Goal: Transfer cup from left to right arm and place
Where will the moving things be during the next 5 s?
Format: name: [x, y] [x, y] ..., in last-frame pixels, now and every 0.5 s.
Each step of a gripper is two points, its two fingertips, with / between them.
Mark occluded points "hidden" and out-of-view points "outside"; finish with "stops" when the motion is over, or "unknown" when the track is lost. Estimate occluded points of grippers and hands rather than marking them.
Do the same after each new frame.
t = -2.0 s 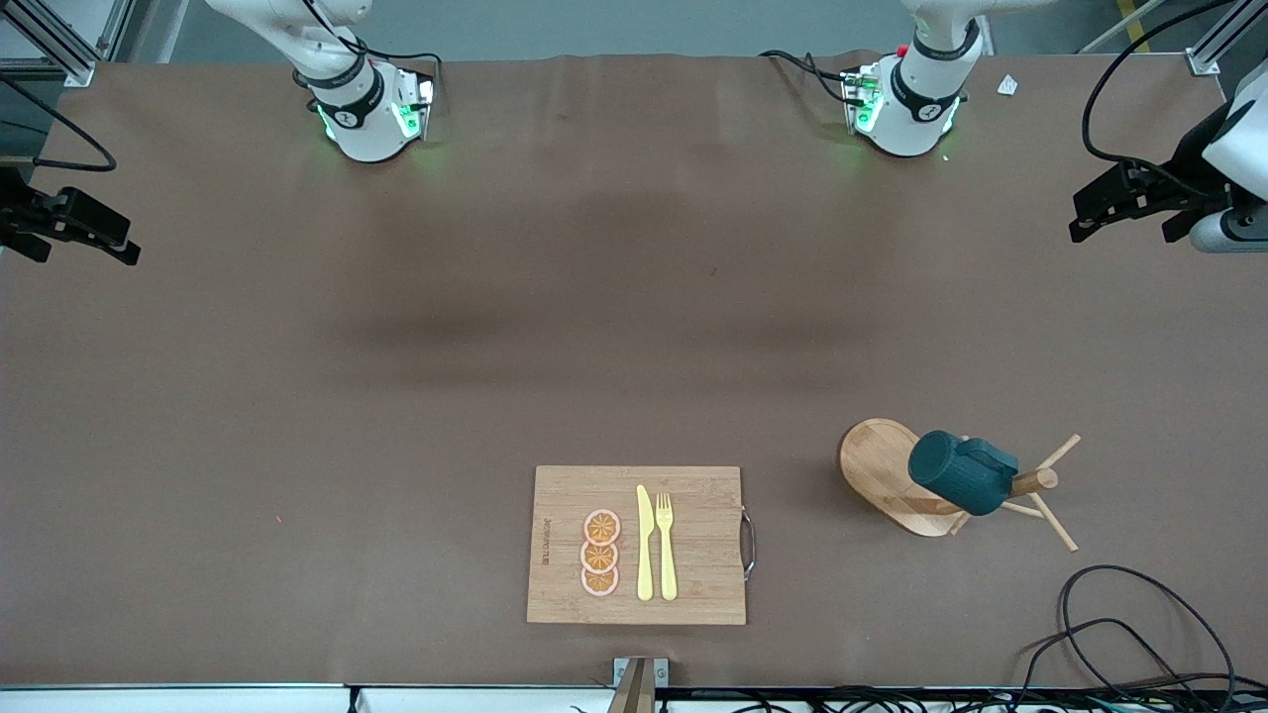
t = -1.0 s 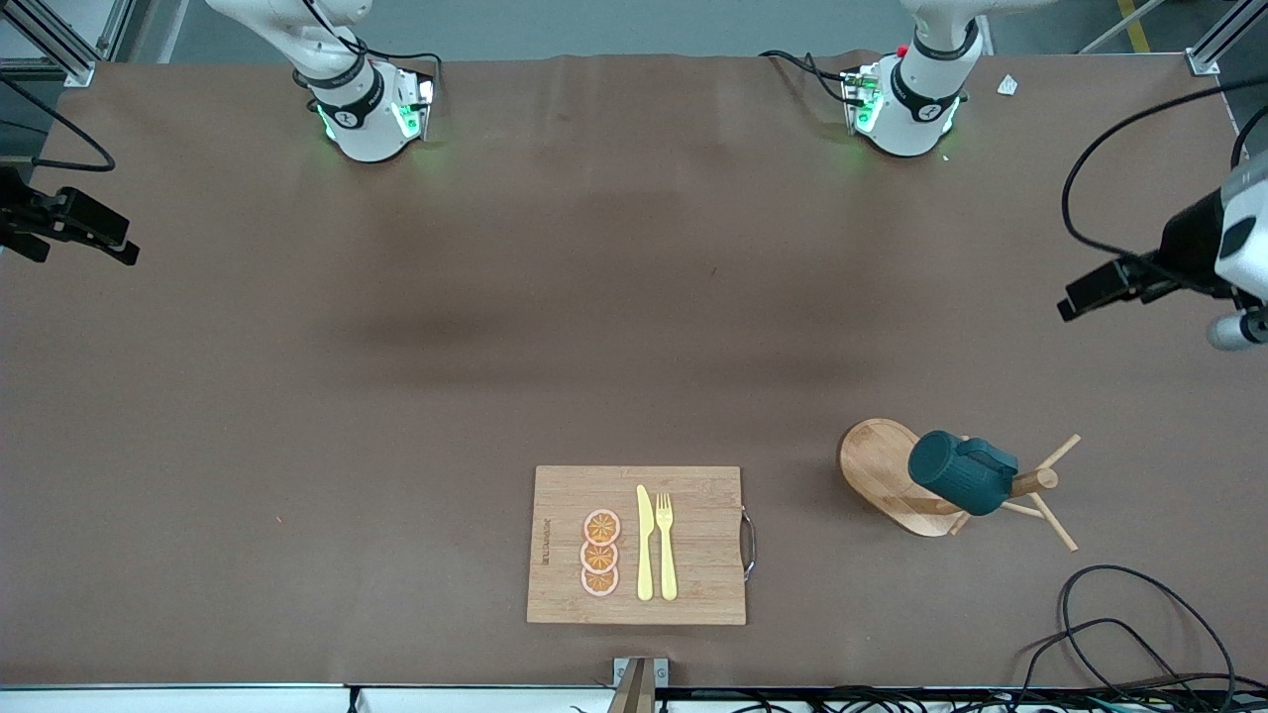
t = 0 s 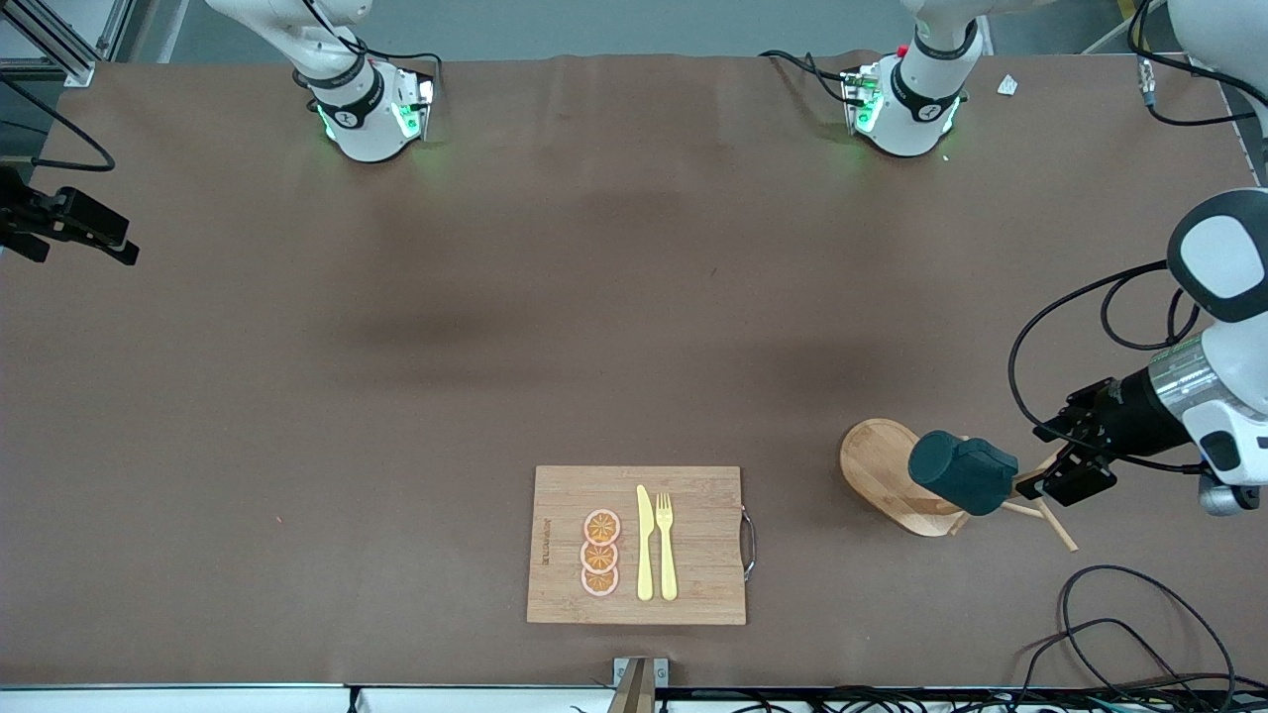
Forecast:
dark teal cup: [963, 471] [963, 471] [963, 471] [963, 472] [959, 473] [926, 456] [805, 436] [684, 416] [597, 399] [575, 378] [573, 356]
robot's left gripper: [1025, 491]/[1039, 438] [989, 500]/[998, 442] [969, 501]/[976, 443] [954, 501]/[961, 445] [952, 502]/[958, 452] [918, 474]/[934, 425] [743, 434]/[789, 405] [640, 422]/[693, 413] [565, 390]/[615, 392] [555, 379]/[600, 381] [553, 363]/[598, 365]

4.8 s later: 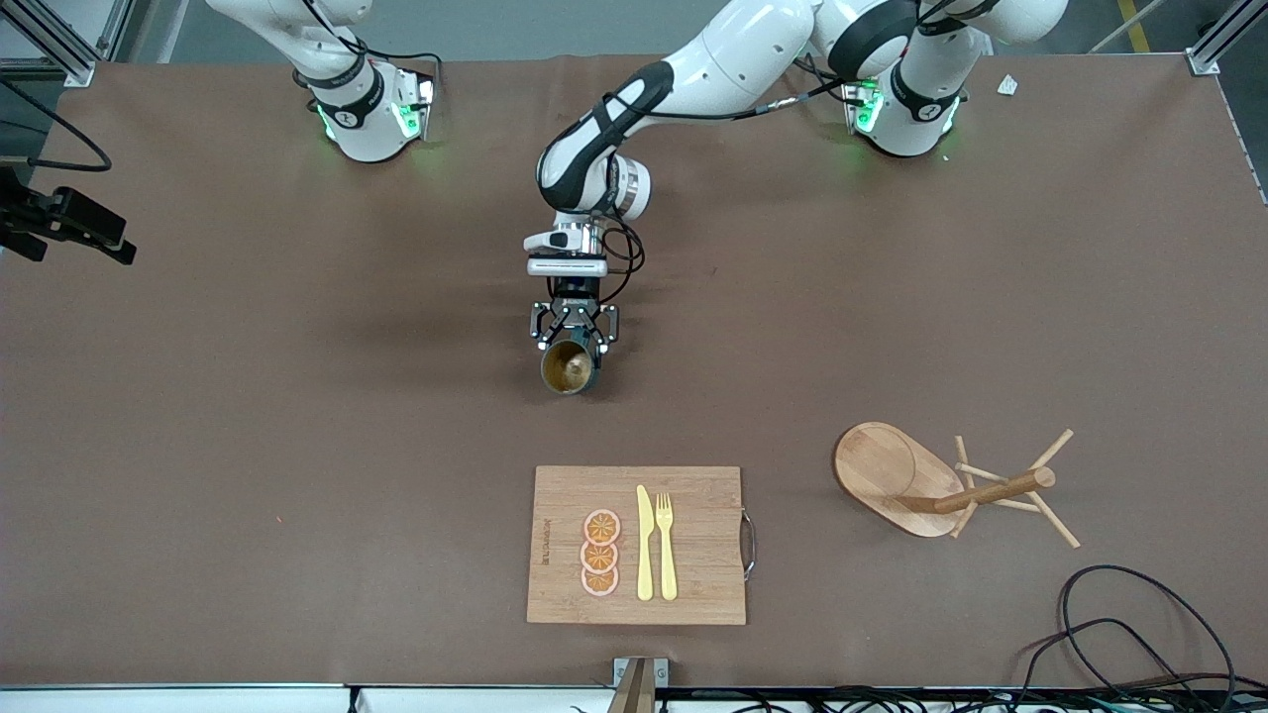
dark teal cup: [571, 360] [575, 351] [580, 341] stops
robot's left gripper: [549, 366]/[594, 368] [555, 357]/[599, 357] [563, 324]/[612, 316] [579, 279]/[626, 261] [569, 224]/[615, 200] [614, 241]/[663, 203] [738, 321]/[784, 271] [869, 353]/[923, 304] [1023, 371]/[1082, 328] [1088, 333]/[1160, 305] [1094, 274]/[1178, 256]
robot's right gripper: [46, 253]/[129, 257] [39, 253]/[122, 256] [37, 253]/[120, 256] [39, 253]/[122, 256] [92, 267]/[163, 273] [198, 301]/[256, 317] [422, 312]/[477, 332] [501, 343]/[556, 353] [517, 348]/[572, 353] stops

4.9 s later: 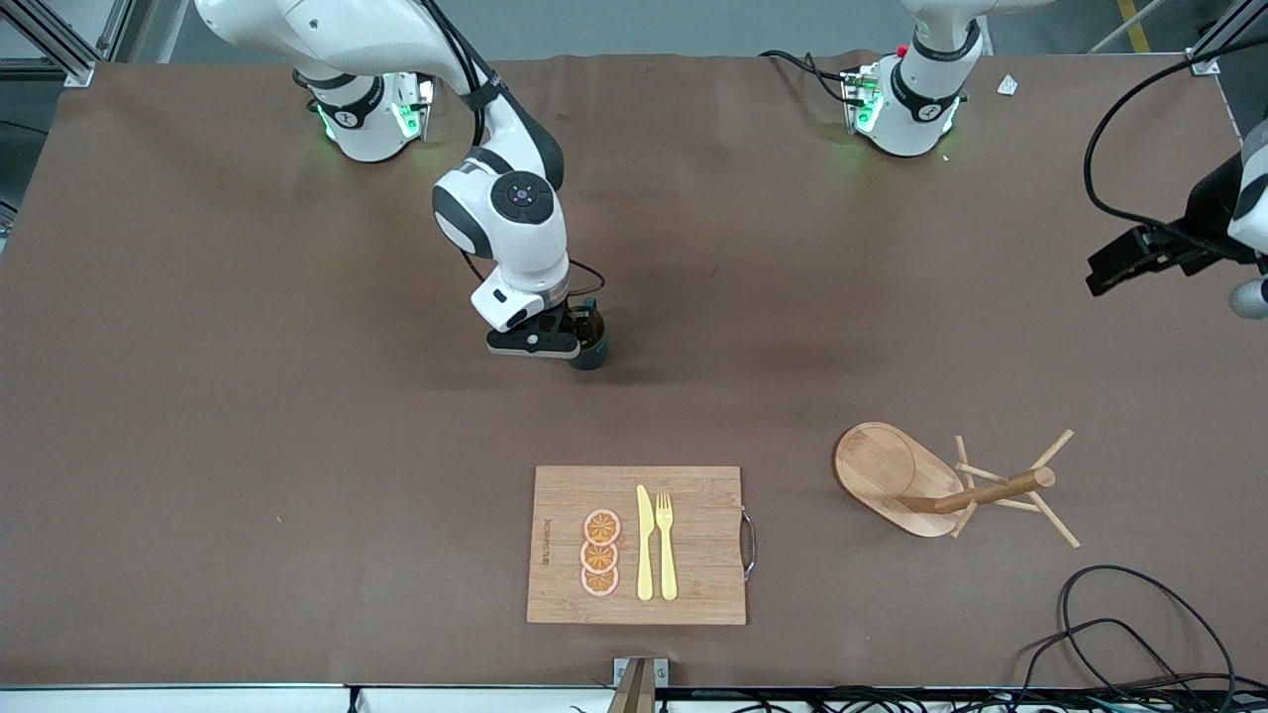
dark teal cup: [583, 337] [583, 333] [583, 331] [583, 331] [583, 331] [583, 331] [583, 331] [583, 331] [583, 332] [578, 335] [496, 321]
robot's left gripper: [1095, 289]/[1179, 270] [1082, 232]/[1165, 219] [1076, 251]/[1157, 240] [1038, 241]/[1121, 235] stops
robot's right gripper: [522, 346]/[575, 349] [514, 337]/[568, 339] [518, 323]/[572, 325] [520, 320]/[574, 322] [522, 321]/[574, 323] [534, 323]/[581, 325] [538, 328]/[575, 330] [542, 331]/[566, 333] [549, 332]/[561, 333] [554, 333]/[557, 334] [477, 326]/[480, 326]

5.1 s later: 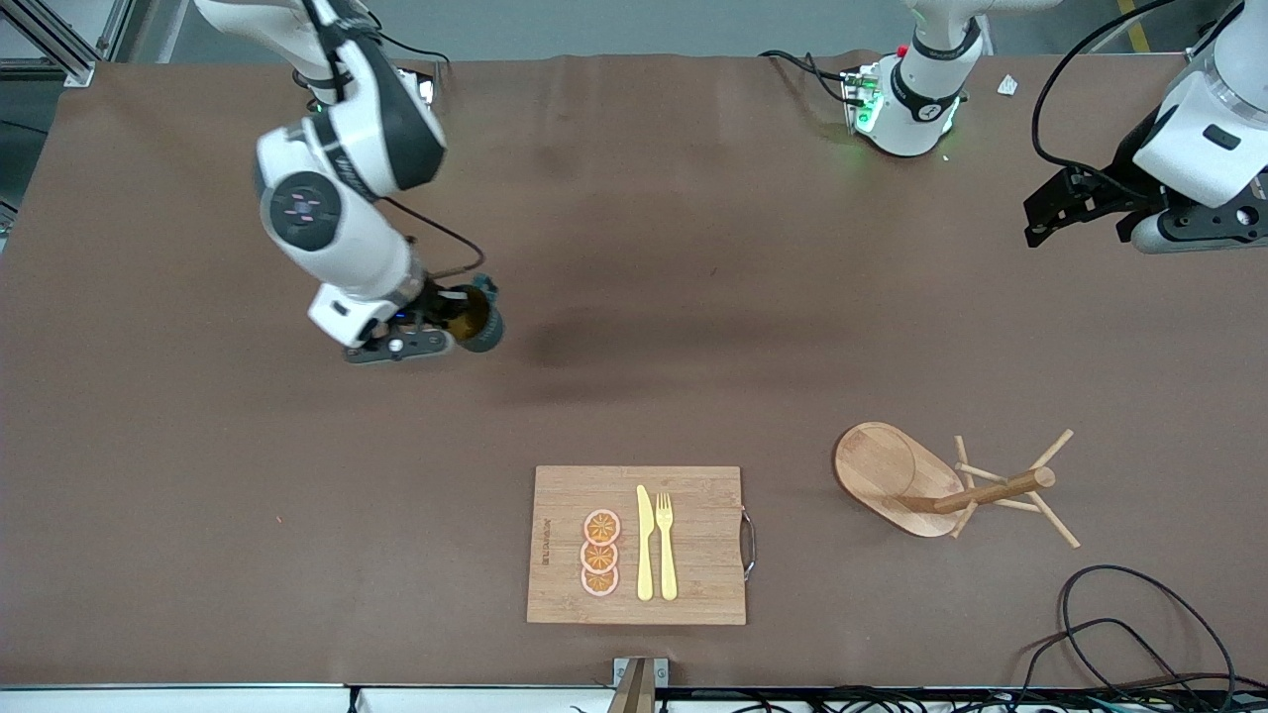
dark teal cup: [472, 317] [368, 321] [277, 337] [250, 346] [257, 350] [265, 355] [258, 361] [256, 366] stops
robot's right gripper: [442, 323]/[445, 323] [330, 335]/[333, 334] [233, 351]/[236, 348] [211, 377]/[212, 374] [230, 392]/[231, 389] [254, 374]/[255, 372] [242, 385]/[242, 382] [242, 390]/[242, 387] [243, 391]/[244, 388] [243, 392]/[244, 388] [234, 410]/[242, 368]

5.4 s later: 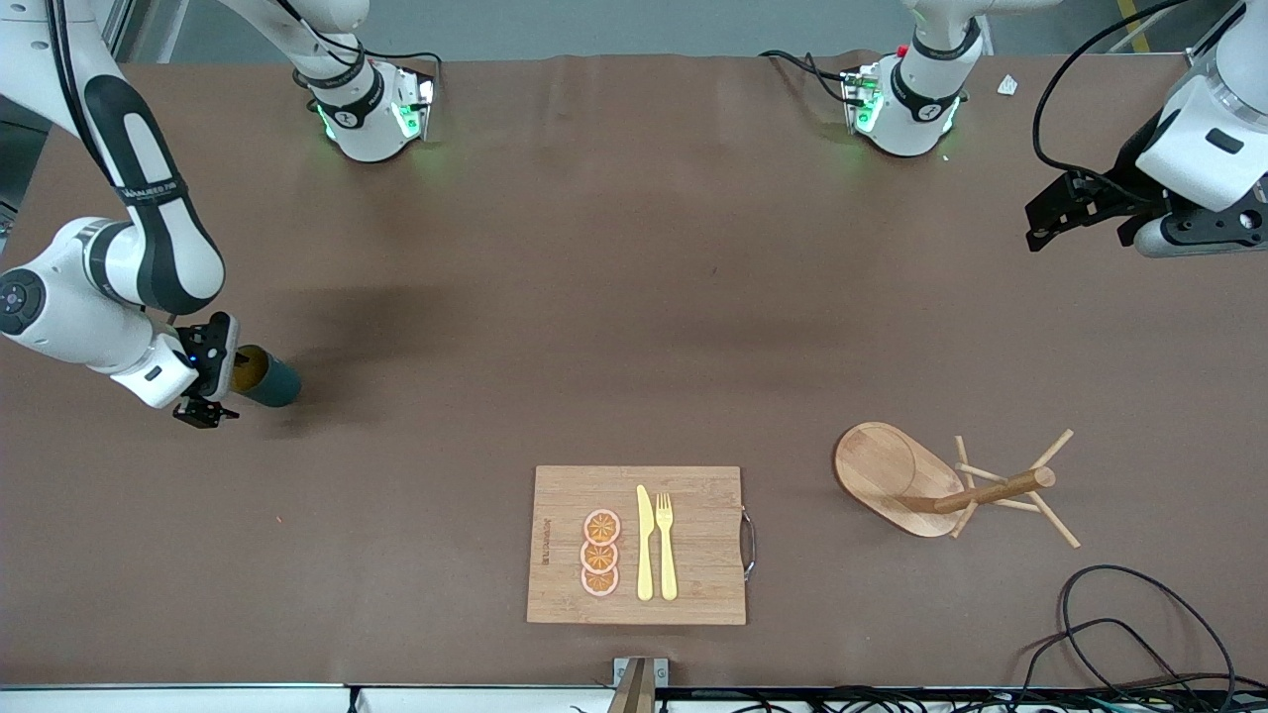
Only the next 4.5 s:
robot's right gripper: [230, 414]/[239, 363] [210, 410]/[219, 355] [165, 393]/[185, 334] [100, 347]/[151, 295] [54, 321]/[126, 292] [22, 310]/[98, 299] [46, 302]/[116, 306] [18, 298]/[95, 304] [14, 280]/[97, 284] [31, 269]/[115, 268]

